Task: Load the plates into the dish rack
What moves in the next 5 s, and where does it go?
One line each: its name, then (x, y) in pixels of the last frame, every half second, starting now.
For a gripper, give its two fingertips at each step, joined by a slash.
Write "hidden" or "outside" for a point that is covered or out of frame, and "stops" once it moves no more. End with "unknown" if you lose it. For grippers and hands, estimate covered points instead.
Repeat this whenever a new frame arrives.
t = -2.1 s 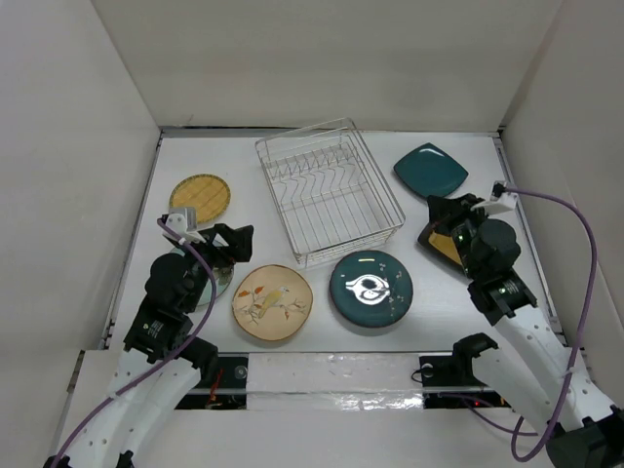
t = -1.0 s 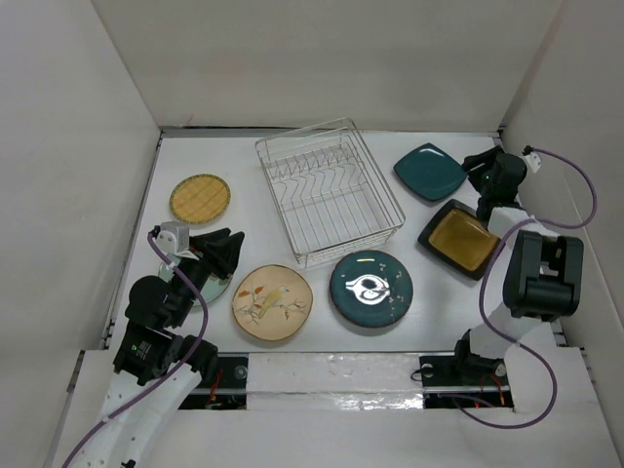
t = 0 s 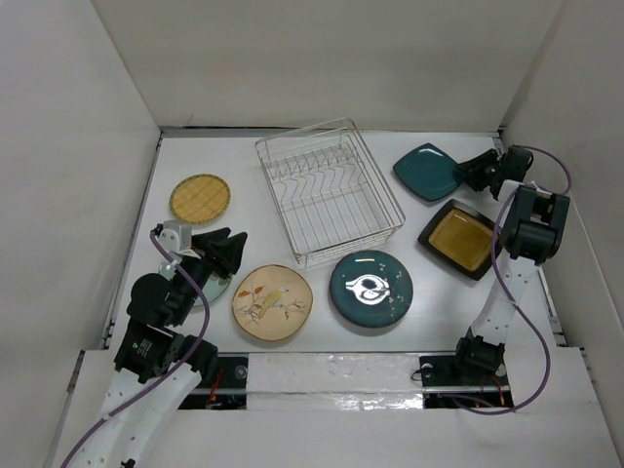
teal square plate: (429, 172) (424, 170) (427, 165) (432, 138) (392, 111) (372, 114) (360, 133) (352, 144) (355, 148) stops
robot's right gripper: (455, 166)/(459, 175) (452, 175)/(453, 177) (460, 168)/(460, 168) (469, 145)/(470, 145) (417, 101)/(417, 101) (397, 100)/(398, 100) (376, 112)/(377, 111) (368, 133)/(371, 133) (371, 139)/(391, 139) (399, 212)/(399, 212) (398, 264)/(412, 271)

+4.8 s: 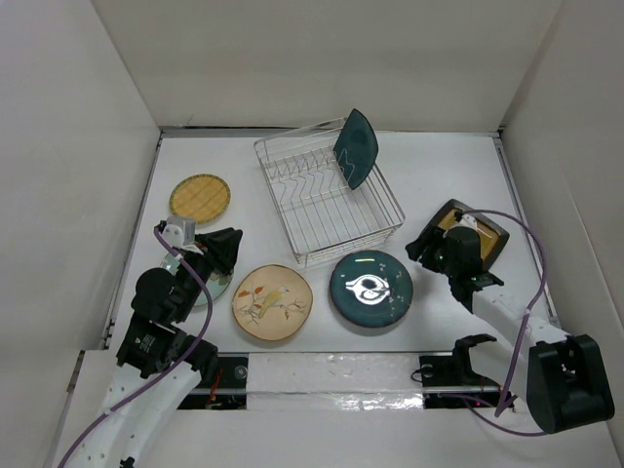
teal round plate: (371, 289) (371, 289) (363, 288) (343, 221) (350, 127) (344, 130) (346, 130) (341, 152) stops
robot's right gripper: (405, 246)/(419, 252) (391, 273)/(398, 278) (390, 277)/(390, 277) (379, 224)/(379, 224) (376, 114)/(376, 114) (365, 115)/(366, 115) (368, 113)/(368, 113) (358, 138)/(359, 138) (354, 138)/(368, 136) (316, 276)/(329, 270) (302, 300)/(309, 300)

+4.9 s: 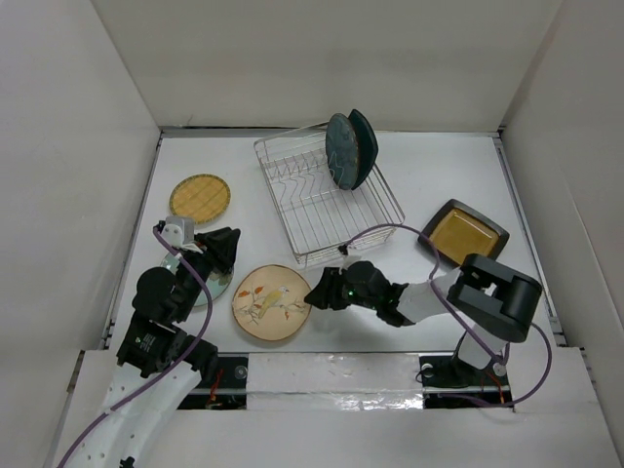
beige bird-pattern plate: (272, 302) (266, 306) (291, 285) (317, 150) (331, 147) (331, 154) stops
black and amber square plate: (463, 239) (463, 239) (463, 239) (463, 239) (463, 239) (463, 239) (463, 239) (463, 239) (463, 239) (458, 235) (451, 224)
robot's right gripper: (305, 299)/(315, 298) (298, 300)/(298, 300) (324, 279)/(324, 279) (345, 143)/(345, 143) (353, 129)/(353, 129) (344, 147)/(344, 147) (338, 153)/(354, 151) (454, 192)/(454, 192) (517, 245)/(522, 272) (491, 241)/(493, 254) (468, 240)/(469, 240)

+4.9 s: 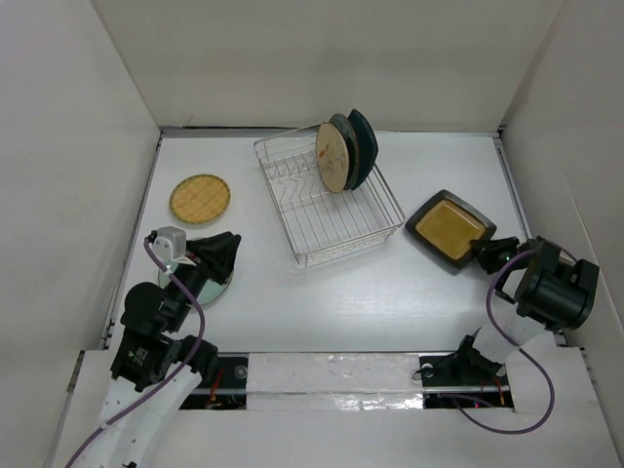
black and amber square plate: (450, 229) (454, 205) (410, 148) (345, 109) (321, 127) (326, 140) (330, 152) stops
robot's right gripper: (471, 239)/(472, 242) (468, 243)/(468, 243) (474, 143)/(474, 143) (341, 103)/(341, 103) (333, 108)/(333, 108) (332, 107)/(332, 107) (343, 126)/(343, 126) (340, 133)/(340, 133) (340, 136)/(340, 136) (339, 142)/(339, 142) (323, 137)/(344, 131)

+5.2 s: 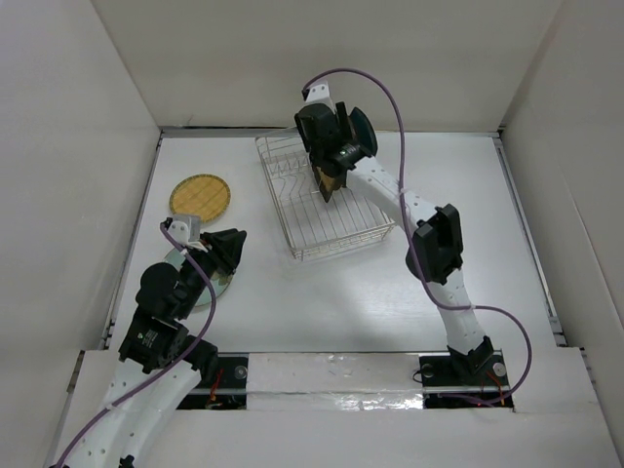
pale green flower plate: (197, 273) (197, 273) (197, 273) (197, 274) (198, 282) (239, 212) (317, 122) (308, 143) (306, 158) stops
robot's left gripper: (237, 229)/(244, 230) (225, 227)/(228, 228) (187, 228)/(198, 227) (194, 225)/(206, 223) (195, 225)/(208, 223) (192, 227)/(205, 226) (195, 228)/(208, 228) (196, 228)/(209, 228) (200, 226)/(212, 226) (221, 217)/(229, 216) (205, 207)/(217, 196)
robot's right gripper: (318, 132)/(342, 126) (253, 171)/(253, 171) (220, 264)/(238, 251) (218, 263)/(231, 255) (215, 263)/(215, 263) (245, 208)/(245, 208) (340, 113)/(340, 113) (329, 126)/(329, 126) (314, 137)/(314, 137) (296, 163)/(318, 156) (324, 181)/(329, 179)

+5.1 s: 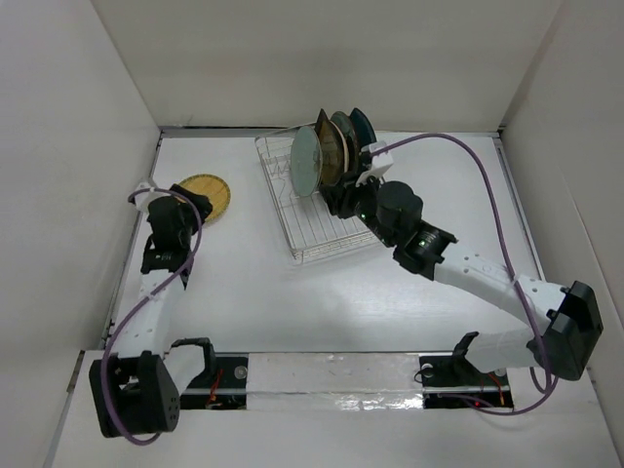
yellow woven plate: (200, 199) (200, 199) (202, 192) (204, 176) (225, 178) (250, 186) (276, 194) (297, 145) (293, 158) (286, 171) (285, 170)
robot's left gripper: (191, 211)/(204, 196) (187, 233)/(194, 217) (195, 212)/(196, 210) (185, 204)/(186, 201) (203, 207)/(205, 206) (240, 218)/(241, 218) (239, 207)/(249, 205) (215, 199)/(249, 198) (206, 205)/(243, 204) (206, 207)/(243, 205) (201, 209)/(238, 203)
robot's right gripper: (321, 185)/(331, 182) (325, 207)/(337, 202) (324, 210)/(336, 205) (304, 211)/(329, 199) (273, 181)/(298, 168) (277, 179)/(291, 170) (292, 163)/(292, 163) (312, 98)/(312, 98) (309, 132)/(309, 132) (283, 153)/(293, 149) (293, 162)/(326, 151)

